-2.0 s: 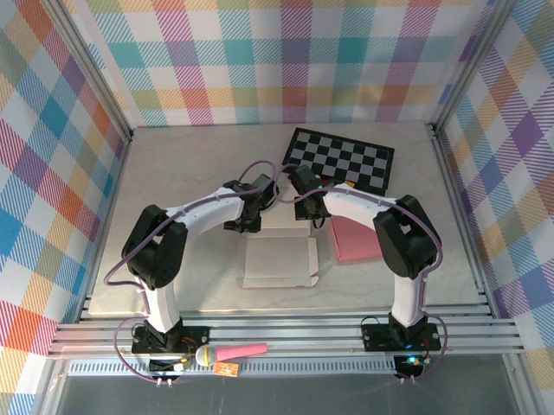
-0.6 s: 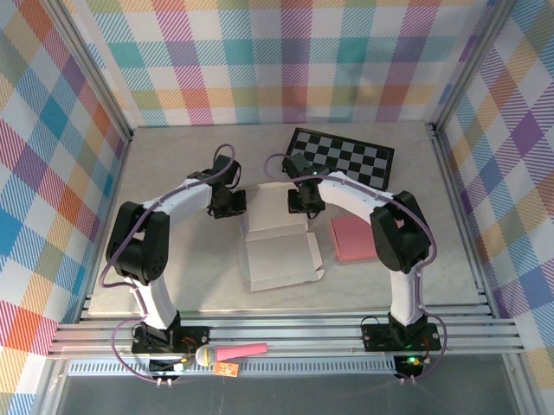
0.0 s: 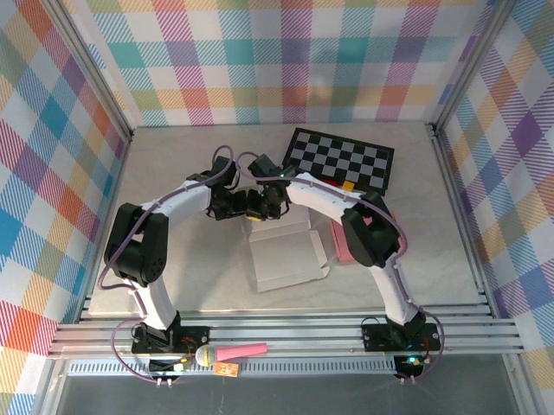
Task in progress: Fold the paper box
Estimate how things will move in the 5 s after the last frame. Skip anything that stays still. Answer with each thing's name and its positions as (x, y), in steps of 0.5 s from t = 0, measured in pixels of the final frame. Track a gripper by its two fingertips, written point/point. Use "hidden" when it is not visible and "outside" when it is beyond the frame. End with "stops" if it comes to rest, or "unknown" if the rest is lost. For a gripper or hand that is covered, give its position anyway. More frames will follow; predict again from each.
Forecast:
robot's left gripper: (241, 212)/(241, 212) (242, 215)/(242, 215) (243, 215)/(243, 215) (241, 216)/(248, 213) (237, 218)/(245, 214) (243, 212)/(253, 208) (273, 216)/(282, 212) (272, 220)/(281, 216) (272, 221)/(280, 217) (275, 219)/(283, 215) (278, 209)/(280, 208)
robot's right gripper: (251, 216)/(252, 216) (251, 221)/(252, 221) (252, 221)/(253, 222) (257, 223)/(257, 224) (257, 222)/(258, 223) (288, 175)/(298, 179) (305, 199)/(317, 198) (305, 196)/(317, 195) (299, 199)/(308, 198) (300, 201)/(301, 200) (301, 200)/(301, 200)

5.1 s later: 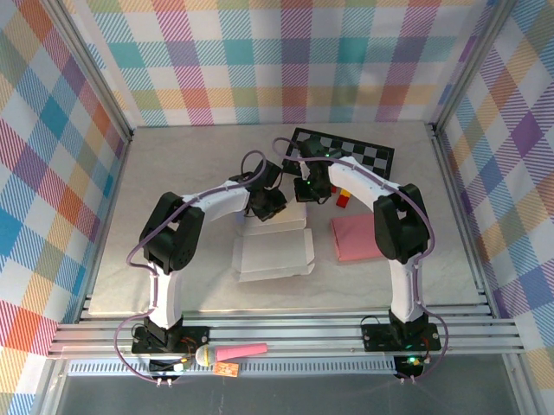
white and lavender paper box: (274, 231) (273, 233) (270, 234) (266, 237) (266, 239) (265, 239) (265, 239) (263, 235) stops
robot's left gripper: (278, 211)/(280, 209) (280, 208)/(281, 207) (289, 197)/(290, 197) (289, 204)/(289, 204) (289, 206)/(289, 206) (289, 204)/(289, 204) (290, 212)/(290, 212) (290, 209)/(290, 209) (272, 196)/(277, 188) (227, 211)/(242, 209) (225, 207)/(233, 207)

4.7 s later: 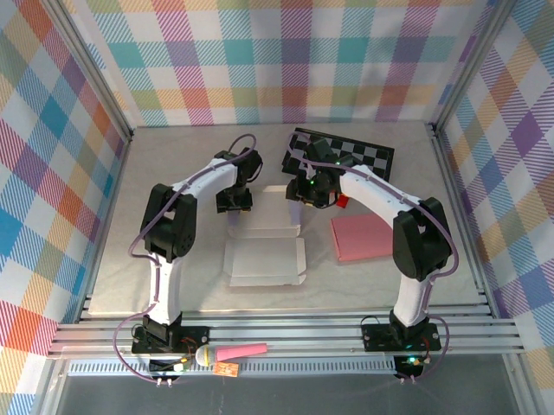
white and lavender paper box: (265, 236) (264, 233) (265, 224) (270, 211) (272, 205) (274, 210) (279, 217) (278, 214) (275, 208) (274, 205) (274, 204)
robot's left gripper: (224, 211)/(239, 211) (229, 207)/(229, 207) (215, 196)/(215, 196) (221, 194)/(221, 194) (224, 190)/(224, 190) (223, 190)/(223, 190) (212, 206)/(222, 202) (198, 215)/(205, 211) (212, 231)/(214, 230) (217, 229)/(223, 227) (219, 224)/(229, 223)
robot's right gripper: (290, 198)/(304, 201) (294, 203)/(307, 207) (286, 177)/(295, 187) (254, 150)/(261, 167) (258, 147)/(263, 162) (259, 160)/(259, 161) (264, 175)/(264, 175) (257, 174)/(258, 174) (257, 181)/(258, 181) (254, 178)/(254, 179) (252, 178)/(253, 178)

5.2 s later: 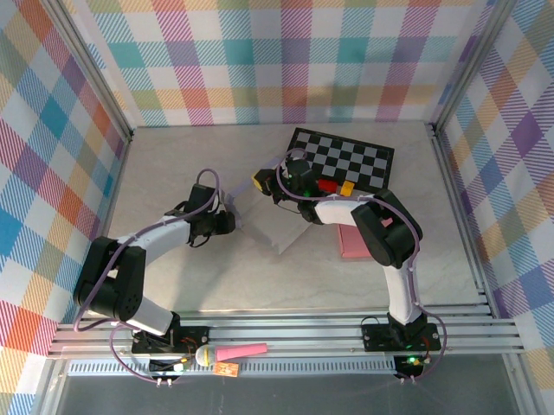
robot's left gripper: (222, 224)/(231, 223) (228, 218)/(236, 218) (232, 217)/(235, 218) (233, 215)/(238, 216) (233, 213)/(241, 213) (234, 210)/(235, 210) (233, 207)/(242, 206) (236, 204)/(237, 204) (235, 202)/(236, 201) (233, 200)/(233, 200) (228, 207)/(229, 208)
robot's right gripper: (253, 177)/(253, 178) (252, 177)/(253, 177) (253, 176)/(253, 176) (253, 177)/(253, 178) (255, 179)/(255, 179) (256, 178)/(256, 178) (257, 177)/(257, 178) (258, 175)/(258, 176) (258, 175)/(261, 183) (265, 173)/(275, 189) (308, 176)/(318, 180)

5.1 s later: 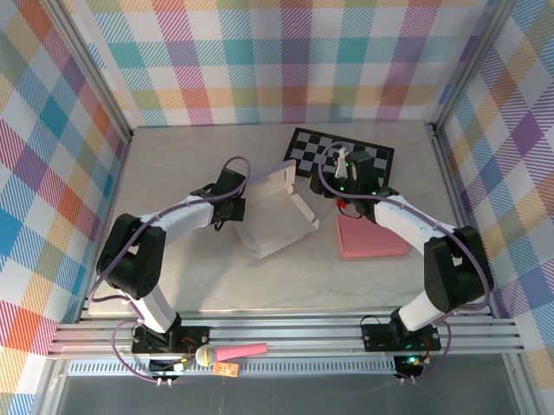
white and lavender paper box: (274, 209) (275, 229) (285, 246) (289, 241) (290, 238) (290, 236) stops
robot's left gripper: (231, 209)/(232, 209) (238, 210)/(239, 210) (250, 226)/(250, 226) (252, 225)/(253, 225) (252, 224)/(253, 224) (252, 223)/(253, 223) (253, 222)/(253, 223) (253, 222)/(253, 223) (253, 221)/(253, 221) stops
robot's right gripper: (311, 181)/(321, 183) (321, 187)/(332, 188) (335, 217)/(347, 218) (335, 217)/(349, 217) (325, 206)/(336, 204) (317, 210)/(324, 207) (313, 214)/(321, 210) (310, 211)/(318, 208) (311, 209)/(315, 207) (312, 204)/(314, 204) (316, 206)/(318, 206)

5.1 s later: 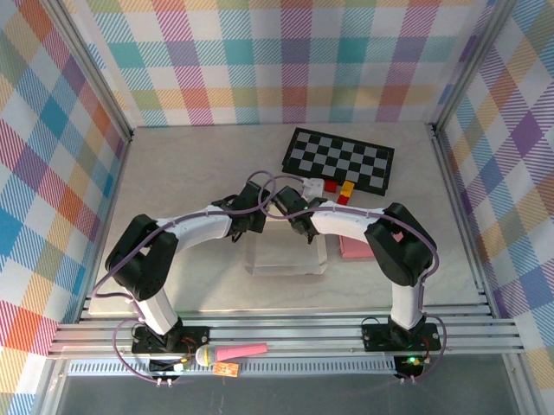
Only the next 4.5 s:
white and lavender paper box: (287, 234) (285, 233) (285, 234) (283, 233) (278, 234) (273, 238) (272, 238) stops
robot's left gripper: (253, 217)/(254, 217) (253, 214)/(256, 215) (254, 214)/(255, 214) (255, 210)/(256, 210) (250, 213)/(251, 213) (241, 230)/(242, 230) (241, 225)/(246, 225) (243, 224)/(243, 224) (236, 221)/(247, 221) (243, 212)/(258, 210)
robot's right gripper: (317, 207)/(318, 207) (316, 208)/(318, 208) (317, 209)/(318, 209) (317, 209)/(319, 209) (313, 212)/(314, 212) (305, 229)/(307, 229) (306, 232)/(307, 232) stops

